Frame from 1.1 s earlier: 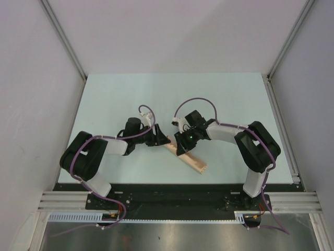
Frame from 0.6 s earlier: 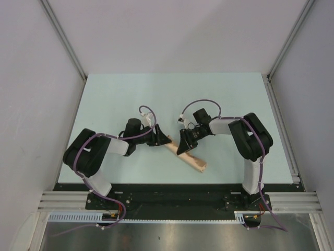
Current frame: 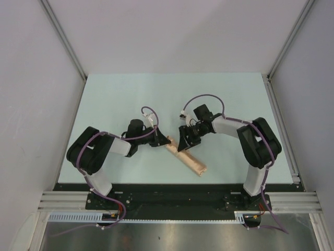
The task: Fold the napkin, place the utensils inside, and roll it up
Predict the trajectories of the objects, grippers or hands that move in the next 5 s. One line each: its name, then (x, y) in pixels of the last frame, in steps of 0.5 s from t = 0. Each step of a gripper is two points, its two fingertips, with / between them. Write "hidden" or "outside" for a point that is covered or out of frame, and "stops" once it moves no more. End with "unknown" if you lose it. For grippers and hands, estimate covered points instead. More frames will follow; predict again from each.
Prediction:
robot's left gripper: (171, 141)/(171, 141) (171, 141)/(171, 141) (171, 141)/(171, 141) (165, 137)/(167, 137) (163, 137)/(166, 137) (163, 136)/(168, 135) (165, 141)/(169, 140) (170, 145)/(171, 144) (171, 143)/(172, 143) (170, 144)/(172, 143) (165, 140)/(171, 139)
robot's right gripper: (178, 151)/(184, 149) (172, 156)/(179, 147) (177, 158)/(183, 150) (180, 153)/(187, 146) (183, 150)/(187, 146) (177, 153)/(179, 152) (176, 155)/(179, 154) (177, 154)/(184, 150) (175, 159)/(185, 147) (178, 161)/(187, 149) (182, 159)/(188, 151)

